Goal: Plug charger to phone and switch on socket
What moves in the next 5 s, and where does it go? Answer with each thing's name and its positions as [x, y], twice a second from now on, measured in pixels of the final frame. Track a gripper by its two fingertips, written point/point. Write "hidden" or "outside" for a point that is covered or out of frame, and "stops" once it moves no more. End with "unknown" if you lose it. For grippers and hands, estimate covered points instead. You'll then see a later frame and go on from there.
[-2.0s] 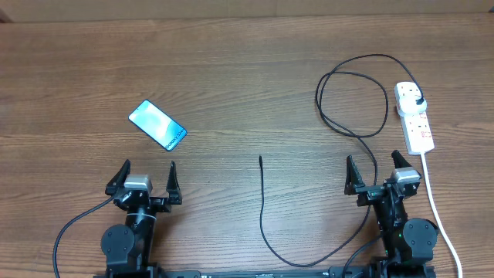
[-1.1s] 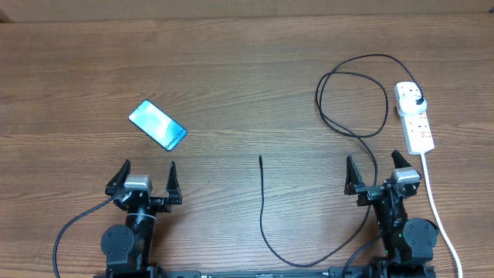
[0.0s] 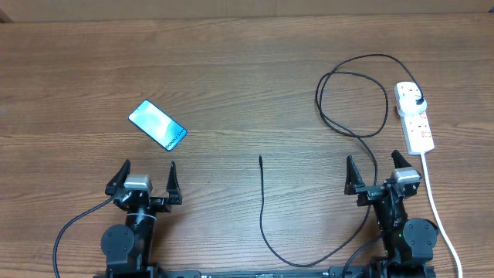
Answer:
robot's left gripper: [130, 162]/[172, 163] [130, 162]/[172, 163] [131, 161]/[172, 163] [128, 157]/[171, 159] [124, 160]/[168, 161] [116, 129]/[160, 126] [132, 116]/[170, 109] [128, 116]/[160, 93] [139, 132]/[167, 108] [143, 140]/[168, 115] [143, 136]/[165, 111]

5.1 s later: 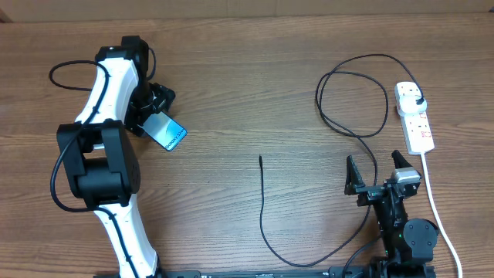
robot's left gripper: [144, 135]/[166, 110] [143, 134]/[164, 108] [148, 140]/[168, 115] [149, 139]/[169, 113] [148, 139]/[168, 113] [149, 143]/[167, 116] [148, 145]/[167, 118] [148, 145]/[166, 118] [149, 145]/[166, 119] stops

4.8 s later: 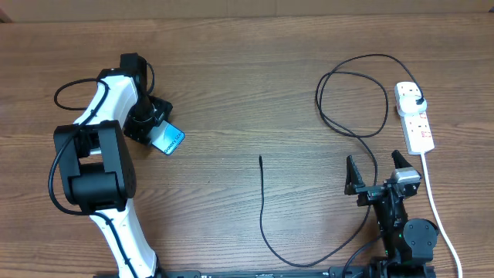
blue-screen smartphone: [156, 130] [156, 130] [156, 130] [157, 130] [157, 120] [175, 106] [202, 91] [219, 82] stops
robot's left gripper: [150, 143]/[165, 121] [150, 142]/[164, 122] [150, 142]/[164, 122] [152, 142]/[165, 122] [150, 129]/[165, 109] [174, 107]/[185, 84] [209, 91]/[214, 65] [219, 86]/[220, 57] stops

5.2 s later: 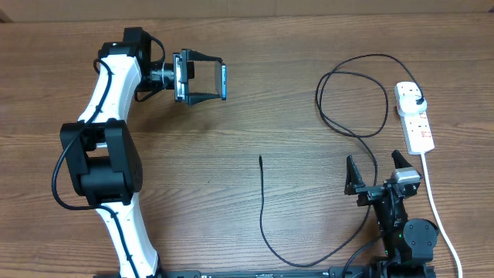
blue-screen smartphone: [223, 82] [225, 87] [225, 91] [223, 92] [221, 98] [219, 109] [231, 111] [251, 117] [268, 120] [273, 120] [275, 121]
robot's left gripper: [221, 91]/[220, 60] [221, 97]/[223, 68] [224, 101]/[227, 72] [222, 103]/[226, 74] [217, 110]/[224, 83] [218, 121]/[228, 96] [230, 123]/[240, 98] [252, 130]/[264, 105] [272, 131]/[285, 107] stops
robot's right gripper: [351, 158]/[393, 152] [350, 158]/[392, 152] [349, 163]/[387, 159] [355, 142]/[395, 141] [307, 117]/[321, 117] [285, 120]/[297, 125] [267, 113]/[289, 126] [263, 114]/[287, 129] [267, 117]/[284, 127] [273, 118]/[284, 124] [279, 120]/[285, 124]

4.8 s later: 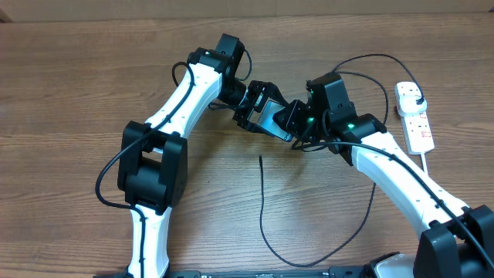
blue-screen smartphone: [274, 120] [276, 121] [279, 122] [296, 117] [295, 96] [290, 69] [285, 43] [286, 39] [282, 44] [279, 48] [278, 50]
robot's left gripper: [275, 131]/[288, 106] [276, 131]/[288, 106] [275, 134]/[291, 102] [238, 120]/[255, 87] [210, 96]/[223, 65] [220, 55]/[234, 25] [255, 41]/[266, 9] [268, 46]/[279, 9] [267, 38]/[274, 12] [268, 33]/[272, 17] [268, 28]/[270, 21]
robot's right gripper: [276, 118]/[284, 123] [281, 120]/[284, 122] [283, 121]/[284, 121] [299, 117]/[300, 117] [302, 94]/[302, 94] [295, 65]/[295, 65] [295, 45]/[295, 45] [294, 40]/[294, 40] [285, 45]/[285, 45] [282, 48]/[282, 48] [280, 50]/[280, 50]

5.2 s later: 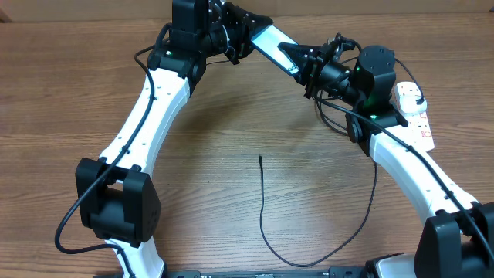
blue-screen smartphone: [278, 50] [273, 55] [267, 59] [210, 58] [182, 64] [177, 66] stops
robot's left gripper: [268, 27]/[270, 21] [269, 26]/[269, 25] [262, 34]/[262, 33] [198, 35]/[199, 34] [178, 36]/[178, 35] stops
robot's right gripper: [279, 50]/[279, 50] [281, 45]/[279, 52] [274, 43]/[273, 71] [283, 70]/[290, 94] [282, 112]/[306, 129] [256, 152]/[292, 153] [261, 164]/[295, 164] [257, 167]/[286, 165] [251, 166]/[281, 163] [254, 171]/[278, 168] [265, 169]/[265, 169]

